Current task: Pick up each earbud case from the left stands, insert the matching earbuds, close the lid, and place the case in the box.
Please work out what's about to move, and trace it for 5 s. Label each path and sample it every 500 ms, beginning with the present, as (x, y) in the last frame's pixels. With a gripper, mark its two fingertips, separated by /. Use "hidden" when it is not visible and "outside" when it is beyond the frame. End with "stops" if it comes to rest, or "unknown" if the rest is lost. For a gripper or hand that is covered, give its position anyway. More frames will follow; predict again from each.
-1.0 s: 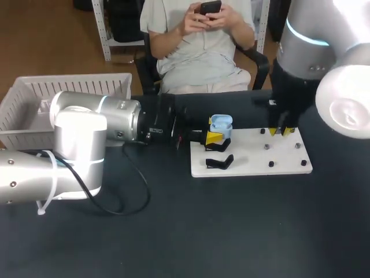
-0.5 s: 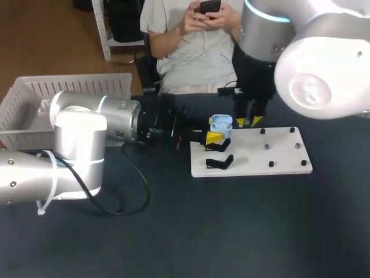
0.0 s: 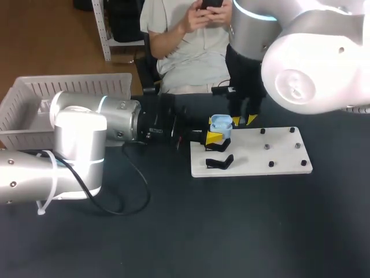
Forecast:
light blue earbud: (242, 121) (231, 120) (222, 119) (219, 119) (219, 121) (220, 122) (219, 122) (218, 123) stops
robot's right gripper: (240, 123)/(247, 122) (231, 124)/(238, 123) (220, 121)/(227, 119) (218, 121)/(224, 119) (218, 124)/(224, 122) (218, 124)/(224, 122) (217, 123)/(224, 121) (217, 123)/(223, 121) (217, 125)/(223, 123) (211, 126)/(224, 123) (212, 105)/(249, 104)

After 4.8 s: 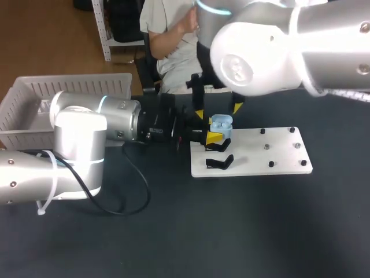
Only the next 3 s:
light blue earbud case: (221, 127) (221, 127) (221, 127) (221, 129) (213, 124) (165, 107) (121, 91)
robot's left gripper: (223, 128)/(222, 135) (223, 128)/(222, 135) (223, 128)/(222, 135) (223, 128)/(222, 135) (222, 128)/(221, 135) (172, 105)/(172, 112) (89, 88)/(91, 94)
robot's right gripper: (205, 116)/(233, 111) (227, 106)/(262, 110) (229, 119)/(264, 121) (230, 119)/(266, 122) (236, 91)/(272, 97) (254, 93)/(290, 103) (253, 94)/(290, 103)

